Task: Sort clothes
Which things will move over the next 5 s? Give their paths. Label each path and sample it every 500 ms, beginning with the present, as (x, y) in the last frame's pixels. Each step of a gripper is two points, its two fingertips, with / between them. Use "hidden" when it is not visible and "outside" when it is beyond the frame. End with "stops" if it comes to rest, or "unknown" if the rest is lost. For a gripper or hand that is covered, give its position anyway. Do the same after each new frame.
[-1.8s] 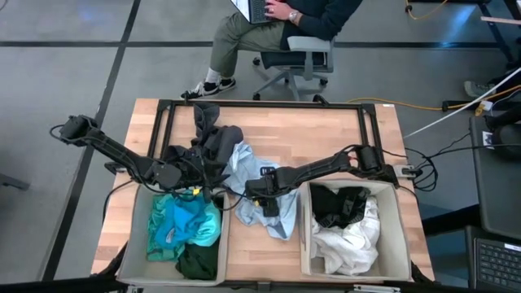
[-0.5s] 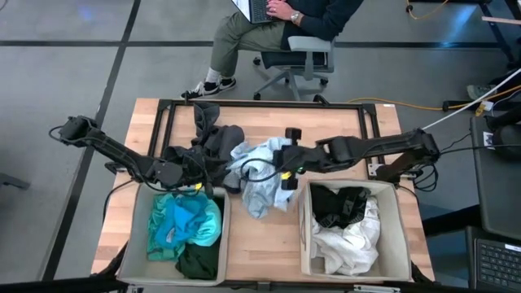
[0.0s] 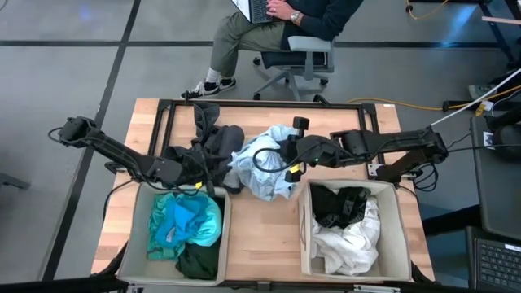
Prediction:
light blue shirt: (263, 163) (261, 164) (256, 164) (254, 165) (253, 166) (245, 160) (205, 155) (194, 169) (209, 195) (209, 207) (196, 216)
robot's left gripper: (228, 158)/(231, 167) (231, 150)/(234, 160) (239, 155)/(241, 167) (241, 152)/(244, 163) (244, 157)/(244, 158) (230, 145)/(231, 146) (184, 131)/(183, 134) (150, 129)/(147, 133) (193, 185)/(192, 188) (179, 201)/(179, 202) (166, 226)/(167, 228)
robot's right gripper: (275, 146)/(275, 144) (269, 147)/(270, 144) (249, 152)/(249, 150) (244, 160)/(244, 157) (236, 165)/(236, 157) (279, 146)/(283, 126) (305, 134)/(311, 116) (306, 134)/(313, 116) stops

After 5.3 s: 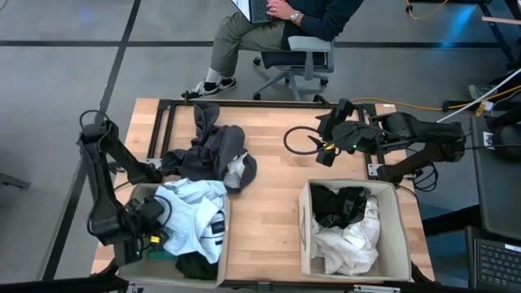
light blue shirt: (191, 218) (186, 217) (185, 217) (182, 219) (180, 225) stops
robot's left gripper: (160, 221)/(164, 226) (159, 222)/(162, 229) (195, 178)/(199, 189) (207, 206)/(210, 217) (202, 218)/(205, 227) (204, 220)/(207, 229) (208, 201)/(209, 212) (225, 148)/(230, 157) (225, 153)/(230, 161) (229, 164)/(233, 172) (231, 171)/(234, 178)
robot's right gripper: (309, 136)/(316, 119) (308, 136)/(316, 119) (308, 136)/(315, 119) (309, 137)/(315, 119) (308, 137)/(315, 120) (307, 141)/(313, 124) (306, 141)/(313, 124) (306, 145)/(312, 128) (309, 153)/(313, 136) (306, 179)/(307, 162) (307, 189)/(306, 172)

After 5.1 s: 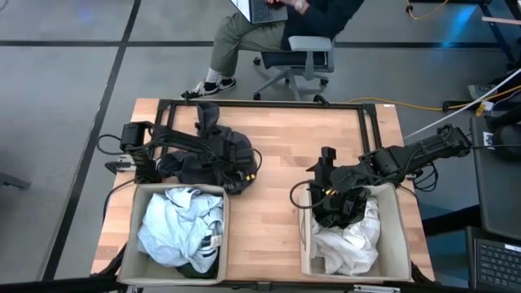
dark gray garment: (212, 154) (218, 150) (225, 149) (240, 148) (242, 146) (237, 141) (216, 126) (189, 140) (161, 171) (140, 209) (148, 232)
robot's left gripper: (231, 172)/(234, 179) (236, 172)/(237, 175) (243, 165)/(243, 165) (255, 156)/(256, 156) (244, 134)/(244, 134) (224, 114)/(224, 114) (197, 93)/(198, 94) (160, 102)/(161, 103) (125, 132)/(125, 134) (91, 172)/(91, 173) (104, 228)/(104, 229)

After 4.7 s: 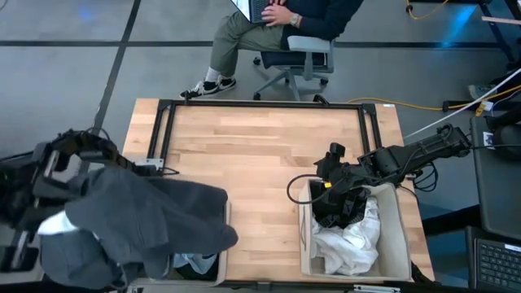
dark gray garment: (132, 225) (159, 236) (171, 235) (184, 235) (190, 235) (188, 237) (189, 237) (190, 238) (190, 238) (186, 236) (177, 234)
robot's left gripper: (91, 198)/(90, 200) (122, 211)/(121, 212) (164, 208)/(164, 209) (193, 208)/(193, 209) (184, 207)/(186, 209) (181, 214)/(182, 216) (173, 210)/(177, 218) (179, 195)/(181, 202) (231, 216)/(230, 227) (219, 234)/(219, 244) (196, 226)/(197, 235)

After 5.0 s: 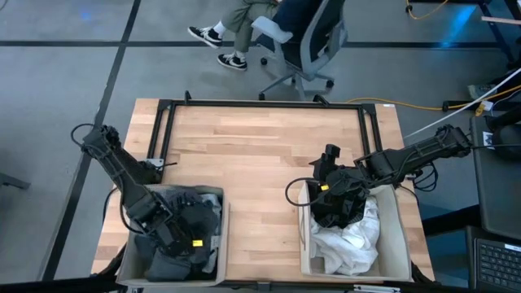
robot's left gripper: (196, 226)/(197, 235) (204, 223)/(205, 232) (207, 224)/(207, 233) (209, 203)/(209, 212) (225, 153)/(226, 160) (219, 126)/(219, 126) (213, 128)/(213, 129) (208, 133)/(208, 133) (204, 137)/(204, 137) (202, 141)/(203, 141) (205, 146)/(205, 146)
robot's right gripper: (306, 182)/(309, 166) (306, 182)/(309, 166) (306, 182)/(309, 166) (305, 180)/(308, 163) (313, 154)/(316, 137) (328, 126)/(333, 111) (328, 132)/(333, 122) (328, 132)/(329, 131) (329, 138)/(329, 138) stops

